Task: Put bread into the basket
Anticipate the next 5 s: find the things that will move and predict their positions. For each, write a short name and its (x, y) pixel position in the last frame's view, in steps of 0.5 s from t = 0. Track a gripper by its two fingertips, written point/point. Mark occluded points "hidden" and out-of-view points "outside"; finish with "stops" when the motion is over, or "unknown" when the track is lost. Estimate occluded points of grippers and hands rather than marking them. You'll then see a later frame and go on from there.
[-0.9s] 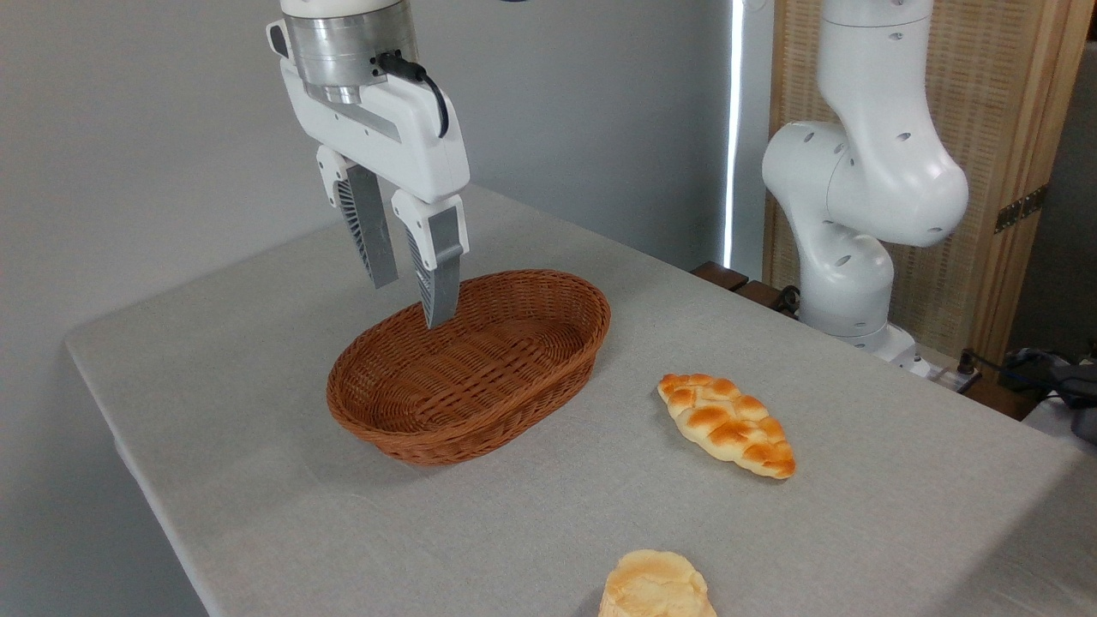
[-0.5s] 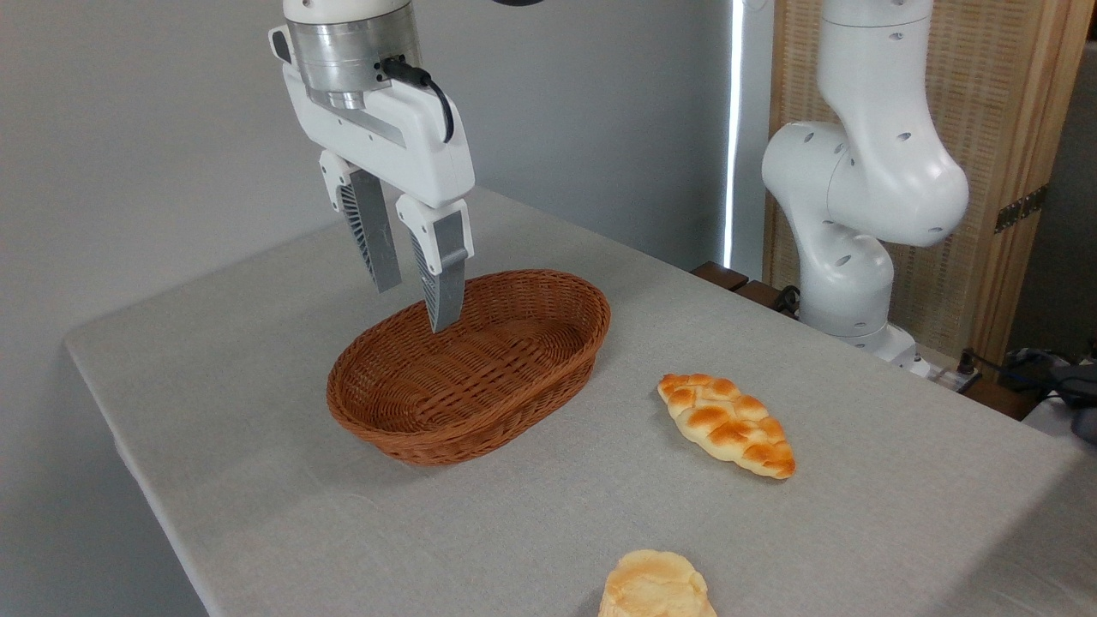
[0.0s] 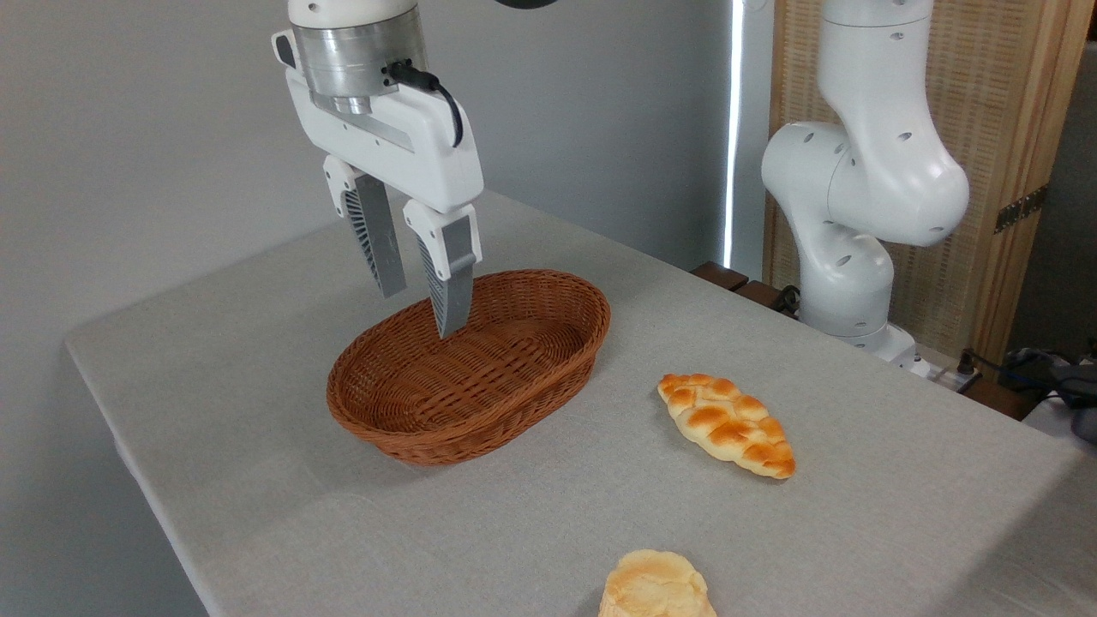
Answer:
round pale bread bun: (656, 598) (656, 598) (656, 598) (656, 598) (656, 598) (656, 602) (659, 603) (661, 604) (654, 601) (609, 582) (511, 457)
robot gripper: (393, 295)/(451, 336) (446, 367)/(519, 405) (497, 426)/(578, 470) (548, 486)/(637, 535) (600, 545)/(696, 600) (596, 569)/(691, 615) (607, 575)/(703, 615) (619, 581)/(715, 615) (620, 582)/(714, 614) (584, 563)/(657, 602) (491, 437)/(550, 475)

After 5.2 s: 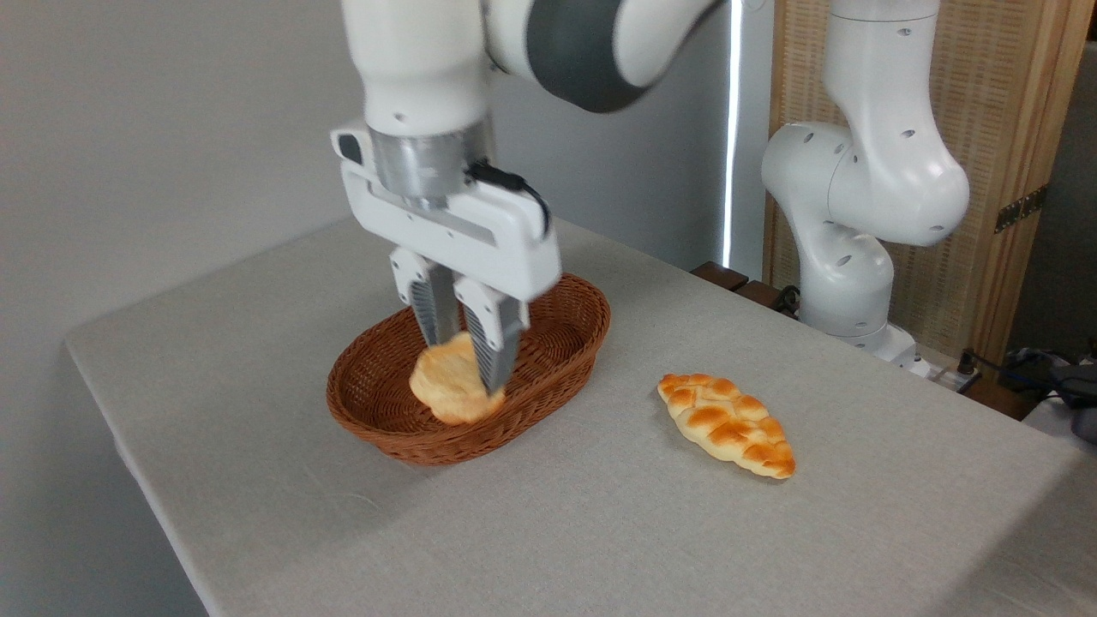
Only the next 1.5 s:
round pale bread bun: (458, 379) (420, 339) (457, 362) (482, 372)
robot gripper: (439, 358)/(494, 394) (410, 322)/(449, 355) (410, 332)/(454, 362) (388, 319)/(441, 355)

